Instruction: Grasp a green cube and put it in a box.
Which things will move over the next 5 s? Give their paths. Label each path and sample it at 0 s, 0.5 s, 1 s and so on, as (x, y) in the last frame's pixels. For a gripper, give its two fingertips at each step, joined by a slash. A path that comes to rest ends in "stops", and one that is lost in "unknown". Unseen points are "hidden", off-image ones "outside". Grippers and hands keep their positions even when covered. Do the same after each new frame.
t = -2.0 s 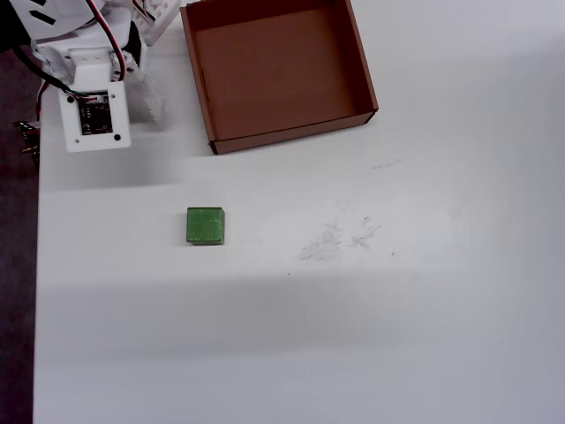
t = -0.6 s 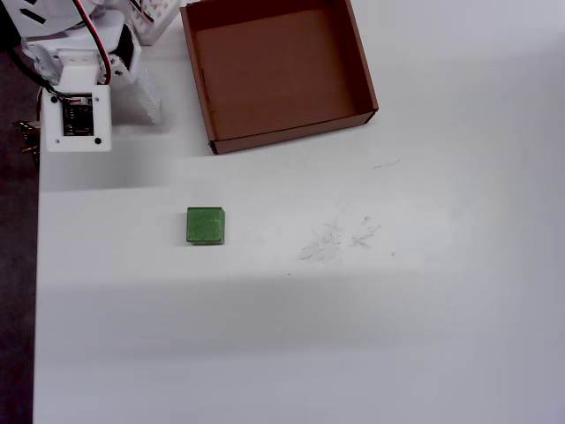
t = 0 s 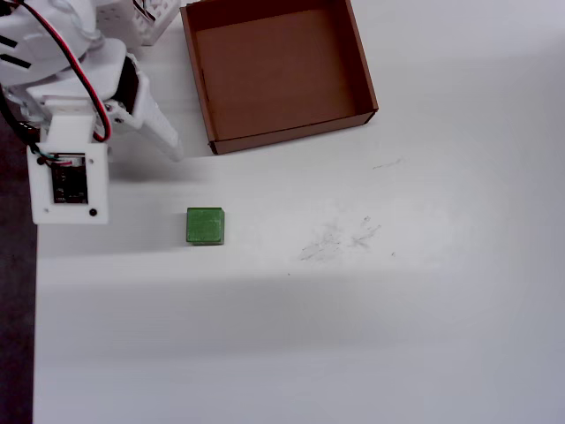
green cube: (206, 226) (206, 226) (206, 226) (207, 226) (207, 226) (200, 212) (214, 160) (246, 78) (249, 67) (245, 70) (245, 71)
white robot gripper: (179, 158)/(104, 167) (213, 195)/(140, 200) (239, 225)/(171, 226) (233, 225)/(181, 226) (228, 224)/(188, 226) (221, 211)/(181, 214) (238, 156)/(194, 166) (266, 69)/(227, 87) (268, 57)/(232, 78) (269, 60)/(225, 82) (256, 96)/(193, 117)

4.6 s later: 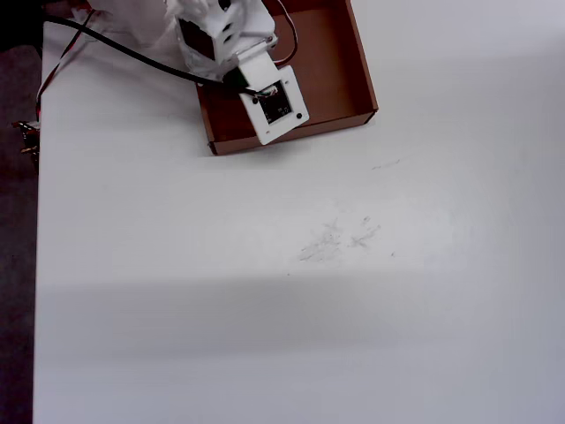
white robot gripper: (269, 60)/(223, 83) (253, 106)/(185, 126) (218, 122)/(154, 138) (171, 119)/(128, 130) (144, 120)/(115, 127) (147, 122)/(112, 126) (152, 123)/(111, 126) stops

